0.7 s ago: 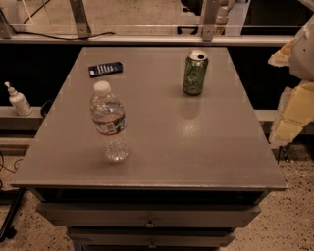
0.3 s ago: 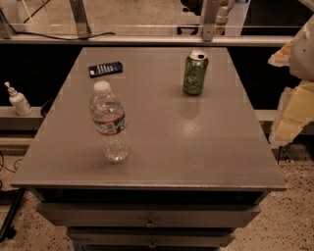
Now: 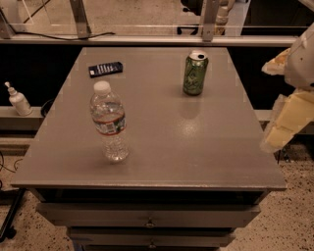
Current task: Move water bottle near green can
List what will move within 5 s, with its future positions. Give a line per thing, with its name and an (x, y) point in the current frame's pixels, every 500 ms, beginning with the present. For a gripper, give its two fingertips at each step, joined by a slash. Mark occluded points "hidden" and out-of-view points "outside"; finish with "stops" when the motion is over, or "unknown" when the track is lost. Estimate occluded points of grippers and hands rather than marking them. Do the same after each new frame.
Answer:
clear plastic water bottle: (110, 124) (110, 124) (110, 124) (110, 124) (110, 124) (110, 124) (110, 124) (108, 124) (104, 125) (117, 114) (129, 106)
white robot gripper with yellow fingers: (264, 149)/(263, 70) (223, 171)/(230, 96) (179, 180)/(192, 108) (164, 178)/(179, 104) (159, 177)/(177, 102) (134, 173)/(157, 104) (109, 173)/(137, 107) (92, 169)/(117, 112) (87, 151)/(102, 121) (103, 135)/(114, 109) (116, 125)/(127, 101)

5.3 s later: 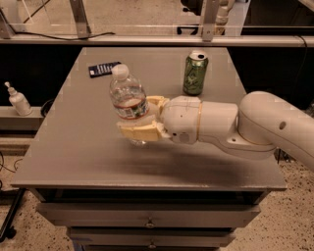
clear plastic water bottle: (130, 106) (175, 97) (214, 88) (236, 82) (231, 78) (227, 73) (227, 72) (229, 71) (232, 69) stops
white robot gripper with yellow fingers: (118, 125)/(129, 101) (161, 115)/(174, 93) (197, 106)/(213, 87) (218, 98)/(235, 81) (215, 91)/(230, 76) (211, 85)/(225, 71) (211, 82)/(224, 70) (213, 82)/(226, 71) (213, 87)/(227, 75) (208, 97)/(241, 71) (216, 100)/(257, 68)

